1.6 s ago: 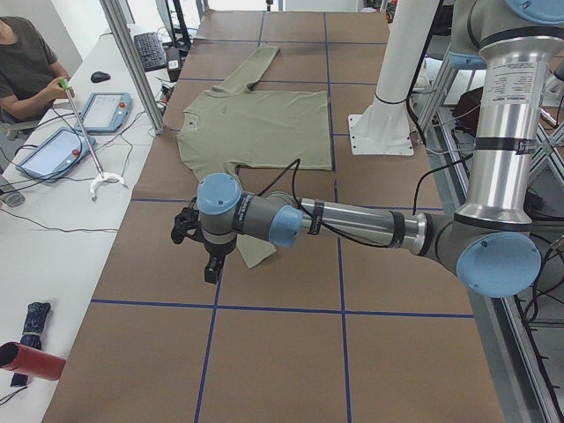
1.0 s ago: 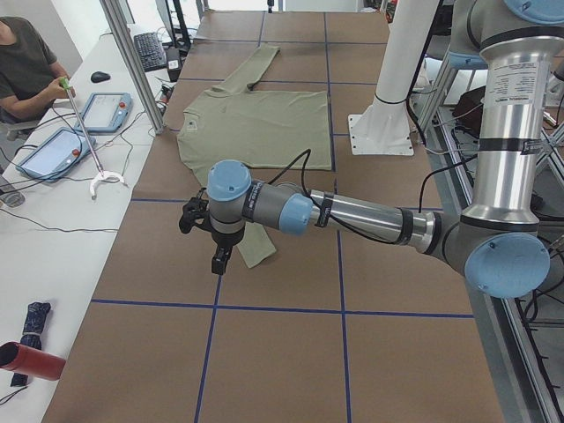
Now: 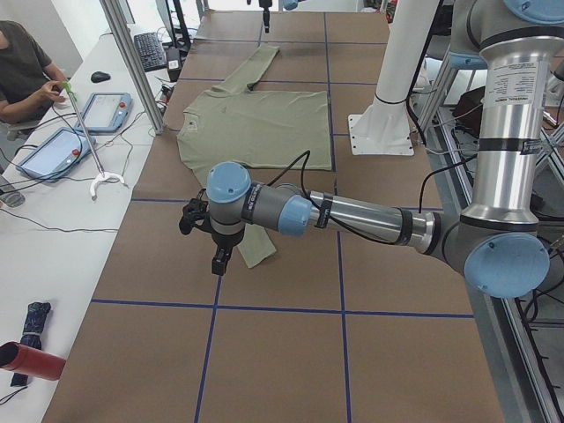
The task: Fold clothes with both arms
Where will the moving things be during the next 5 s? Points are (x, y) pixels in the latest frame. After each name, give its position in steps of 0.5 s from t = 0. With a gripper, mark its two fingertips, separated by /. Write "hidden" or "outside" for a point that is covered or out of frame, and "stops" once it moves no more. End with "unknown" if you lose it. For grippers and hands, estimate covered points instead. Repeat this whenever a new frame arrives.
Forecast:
robot's left gripper: (222, 271)/(233, 242) (220, 267)/(231, 239) (219, 265)/(231, 237) (219, 264)/(231, 236) (219, 264)/(231, 236) (219, 262)/(231, 234) (218, 260)/(231, 232) stops
robot's right gripper: (269, 34)/(269, 29) (260, 41)/(262, 35) (262, 43)/(264, 37) (261, 44)/(264, 38) (261, 45)/(264, 40) (260, 47)/(264, 42) (262, 48)/(265, 43) (263, 48)/(265, 45) (264, 48)/(266, 45) (264, 47)/(264, 47) (260, 46)/(260, 46)

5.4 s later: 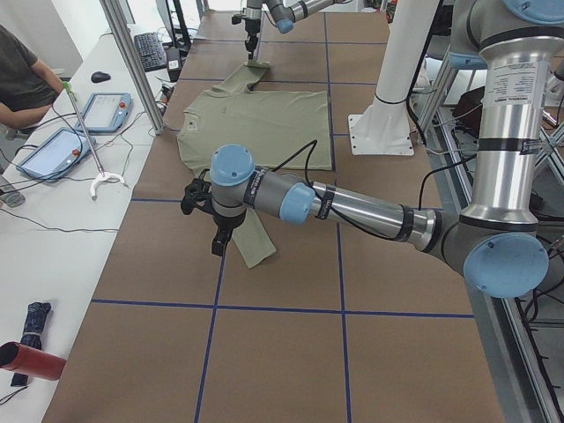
robot's left gripper: (221, 251)/(233, 223) (220, 249)/(232, 222) (220, 249)/(232, 221) (217, 245)/(229, 218) (217, 244)/(230, 217) (223, 240)/(236, 214) (239, 258)/(247, 233) (253, 275)/(258, 250) stops
robot's right gripper: (252, 60)/(252, 60) (235, 90)/(236, 90) (228, 115)/(228, 115) (231, 132)/(232, 132) (228, 139)/(230, 138) (222, 139)/(229, 136) (221, 116)/(232, 114) (229, 101)/(240, 100) (232, 98)/(243, 98) (229, 81)/(239, 80) (233, 50)/(241, 50)

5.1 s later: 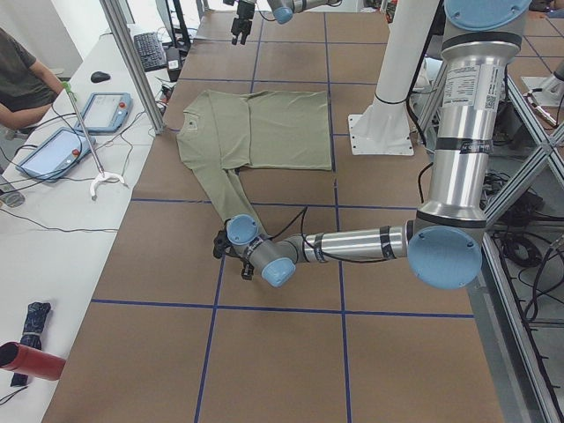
robot's left gripper: (250, 273)/(256, 252) (252, 272)/(256, 253) (253, 268)/(256, 255) (251, 250)/(251, 249) (244, 192)/(244, 192) (241, 111)/(241, 110) (229, 76)/(229, 76) (235, 81)/(235, 81) (232, 80)/(231, 77) (238, 73)/(233, 56) (252, 78)/(248, 60)
robot's right gripper: (235, 46)/(243, 46) (238, 42)/(246, 42) (239, 42)/(247, 42) (240, 43)/(248, 42) (244, 40)/(252, 39) (253, 31)/(257, 28) (258, 26)/(261, 22) (259, 26)/(263, 22) (261, 26)/(264, 22) (261, 27)/(264, 24) (268, 51)/(273, 48)

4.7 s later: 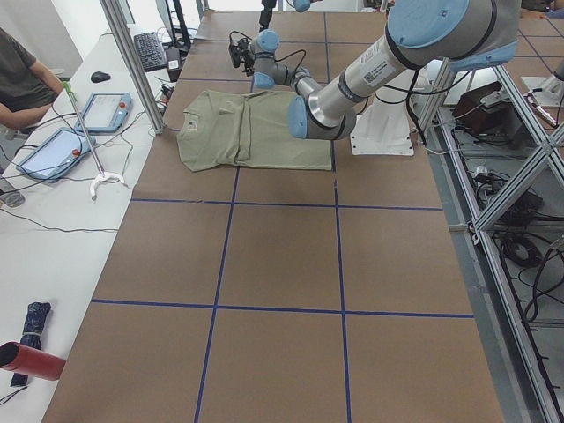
robot's left gripper: (244, 72)/(239, 54) (259, 87)/(256, 69) (271, 110)/(270, 91) (276, 114)/(274, 94) (276, 115)/(274, 95) (276, 115)/(274, 95) (276, 114)/(274, 95) (286, 119)/(281, 100) (315, 144)/(308, 129) (329, 158)/(321, 145) (329, 168)/(322, 156)
robot's right gripper: (262, 34)/(266, 31) (275, 62)/(282, 59) (303, 86)/(311, 84) (315, 94)/(323, 90) (319, 94)/(327, 90) (321, 95)/(327, 92) (324, 94)/(325, 94) (326, 88)/(326, 88) stops

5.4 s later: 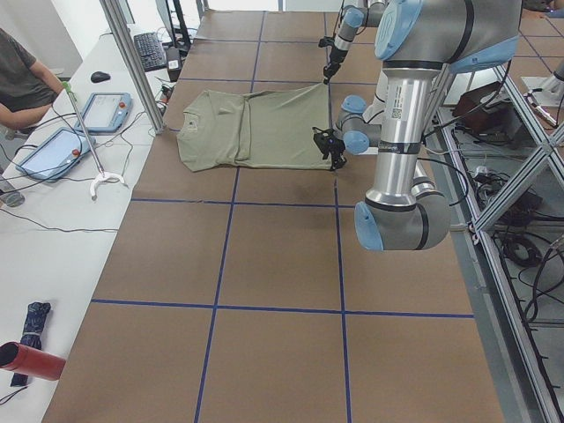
olive green long-sleeve shirt: (255, 129) (255, 128) (255, 126) (260, 126) (265, 126) (262, 129) (251, 131) (244, 131) (241, 131) stops
robot's left gripper: (331, 171)/(324, 160) (329, 169)/(326, 164) (329, 164)/(329, 163) (347, 152)/(346, 152) (353, 142)/(353, 141) (321, 125)/(321, 125) (268, 137)/(268, 136) (237, 146)/(236, 145) (216, 159)/(216, 159) (212, 163)/(212, 163) (212, 169)/(211, 163)
robot's right gripper: (325, 85)/(326, 85) (325, 85)/(325, 84) (324, 83)/(325, 83) (333, 75)/(333, 75) (339, 70)/(339, 70) (314, 65)/(314, 65) (270, 67)/(270, 66) (240, 73)/(240, 73) (227, 82)/(228, 81) (224, 86)/(224, 85) (223, 87)/(225, 85)

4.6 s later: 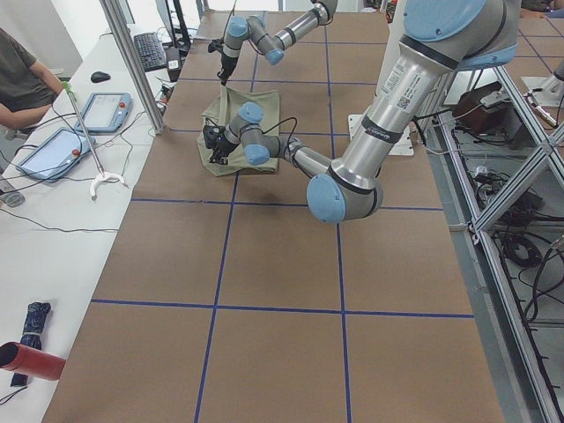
olive green long-sleeve shirt: (239, 132) (239, 132) (239, 132) (239, 132) (239, 132) (239, 132) (239, 132) (239, 132) (258, 125) (281, 117) (297, 111)
robot's left gripper: (212, 164)/(211, 163) (211, 168)/(210, 162) (210, 158)/(209, 151) (210, 151)/(209, 143) (208, 149)/(207, 141) (208, 150)/(207, 141) (208, 149)/(207, 141) (208, 148)/(207, 140) (211, 140)/(210, 131) (225, 128)/(223, 119) (251, 120)/(249, 109)
robot's right gripper: (224, 86)/(224, 86) (222, 87)/(225, 85) (231, 81)/(236, 78) (259, 82)/(266, 80) (269, 92)/(277, 88) (272, 94)/(279, 91) (275, 94)/(278, 92) (277, 92)/(278, 92) (305, 77)/(305, 77) (344, 77)/(345, 77) (355, 83)/(358, 79)

